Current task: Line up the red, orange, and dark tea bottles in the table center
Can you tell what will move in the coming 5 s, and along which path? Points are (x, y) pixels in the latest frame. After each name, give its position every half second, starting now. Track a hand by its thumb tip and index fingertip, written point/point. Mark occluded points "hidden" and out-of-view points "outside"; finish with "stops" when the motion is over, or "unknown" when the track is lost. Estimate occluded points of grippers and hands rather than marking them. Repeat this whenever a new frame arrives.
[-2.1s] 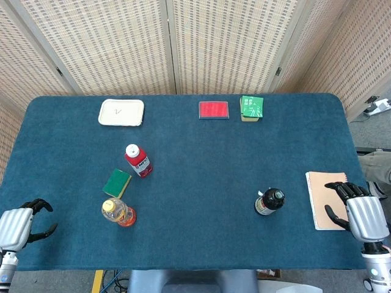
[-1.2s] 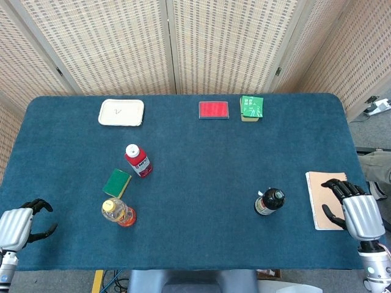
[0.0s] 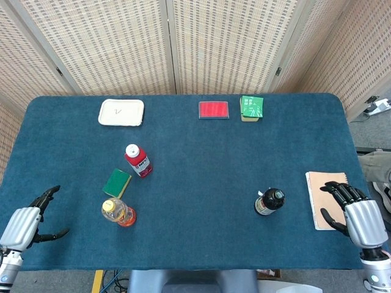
orange tea bottle with yellow cap: (119, 212) (119, 212) (119, 212) (119, 212) (119, 212) (121, 212) (119, 212) (119, 209) (125, 201) (137, 191) (151, 186)
left robot hand: (68, 230)/(60, 186) (86, 224)/(78, 181) (99, 225)/(96, 183) (113, 226)/(113, 187) (124, 226)/(125, 189) (127, 224)/(129, 191) (128, 221)/(128, 194) (129, 215)/(126, 198) (135, 207)/(131, 189) (148, 198)/(144, 180) (162, 194)/(159, 174)
right robot hand: (321, 209)/(320, 189) (324, 213)/(323, 192) (325, 213)/(325, 193) (326, 214)/(325, 193) (326, 214)/(325, 193) (327, 214)/(326, 193) (327, 214)/(326, 193) (327, 214)/(326, 194) (328, 215)/(327, 195) (332, 215)/(333, 195) (341, 213)/(343, 193)

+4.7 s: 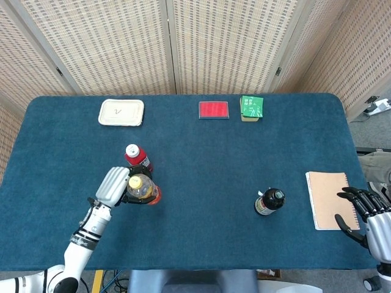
orange tea bottle with yellow cap: (144, 189) (156, 183) (165, 179) (173, 177) (178, 178) (180, 179) (181, 179) (177, 178) (174, 177) stops
left robot hand: (156, 197)/(152, 177) (168, 192)/(165, 172) (176, 189)/(174, 168) (184, 185)/(182, 165) (188, 186)/(187, 165) (190, 187)/(189, 166) (191, 187)/(192, 162) (186, 185)/(189, 154) (180, 183)/(182, 151) (176, 182)/(177, 150) (168, 180)/(169, 146)
right robot hand: (336, 214)/(337, 194) (345, 212)/(349, 192) (354, 212)/(358, 191) (361, 212)/(367, 190) (365, 211)/(371, 191) (368, 211)/(373, 192) (370, 211)/(374, 193) (369, 211)/(374, 193) (367, 212)/(371, 194) stops

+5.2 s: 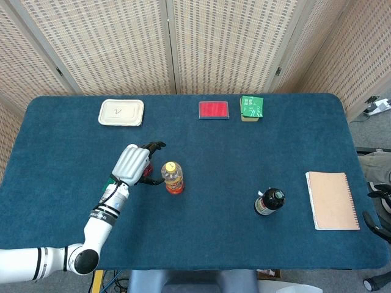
red bottle with white cap: (139, 161) (139, 161) (139, 161) (139, 161) (139, 161) (139, 161) (140, 161) (140, 163) (141, 164) (137, 168) (134, 175)
left robot hand: (164, 179)/(166, 145) (141, 175)/(139, 134) (122, 172)/(114, 131) (126, 172)/(117, 135) (138, 170)/(128, 134) (147, 170)/(139, 136) (148, 170)/(142, 141) (147, 167)/(142, 148) (147, 168)/(142, 150) (143, 173)/(139, 154) (142, 182)/(138, 161)

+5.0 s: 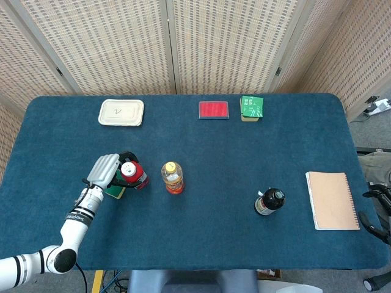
red bottle with white cap: (134, 175) (141, 178) (145, 179) stops
left robot hand: (142, 182)/(138, 161) (148, 184)/(144, 163) (152, 185)/(148, 165) (153, 185)/(150, 165) (153, 186)/(151, 161) (152, 186)/(150, 151) (140, 192)/(137, 150) (107, 205)/(103, 162) (82, 223)/(75, 179) (71, 227)/(61, 183) (67, 226)/(54, 182)
right robot hand: (359, 212)/(362, 195) (360, 212)/(363, 195) (361, 212)/(364, 195) (361, 212)/(364, 195) (361, 212)/(364, 195) (361, 212)/(364, 195) (359, 212)/(362, 195) (346, 208)/(348, 192) (322, 207)/(324, 182) (297, 207)/(296, 176) (281, 209)/(278, 179)

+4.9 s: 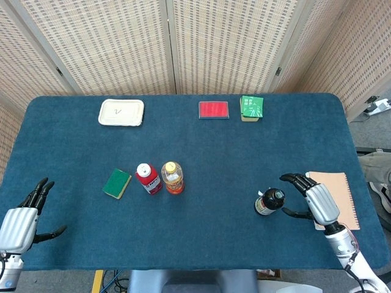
dark tea bottle: (269, 202) (269, 202) (269, 202) (269, 200) (269, 196) (262, 189) (245, 175) (229, 171) (215, 172) (207, 173) (204, 174)
left robot hand: (67, 226)/(54, 182) (67, 226)/(54, 182) (67, 227)/(54, 183) (66, 227)/(53, 183) (65, 227)/(51, 182) (63, 225)/(48, 181) (57, 224)/(41, 180) (52, 223)/(35, 179) (42, 221)/(24, 180) (36, 220)/(21, 187) (33, 220)/(20, 191)
right robot hand: (282, 209)/(280, 178) (276, 212)/(273, 182) (269, 212)/(266, 183) (267, 209)/(265, 183) (266, 206)/(264, 182) (259, 200)/(257, 174) (242, 186)/(238, 160) (226, 182)/(221, 157) (212, 183)/(207, 158) (205, 183)/(199, 159) (201, 183)/(196, 160)

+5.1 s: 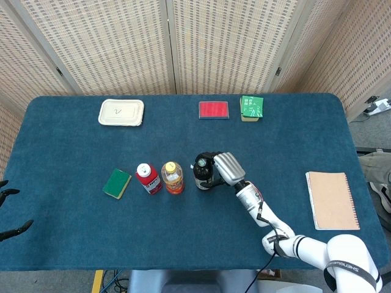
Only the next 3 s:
left robot hand: (33, 220)/(20, 191) (33, 220)/(21, 193) (34, 220)/(22, 194) (35, 220)/(23, 194) (39, 220)/(28, 193) (45, 219)/(35, 192) (50, 219)/(40, 192)
right robot hand: (201, 184)/(195, 161) (201, 186)/(195, 162) (203, 186)/(196, 156) (209, 188)/(199, 151) (228, 186)/(219, 147) (267, 187)/(262, 148) (298, 194)/(297, 154)

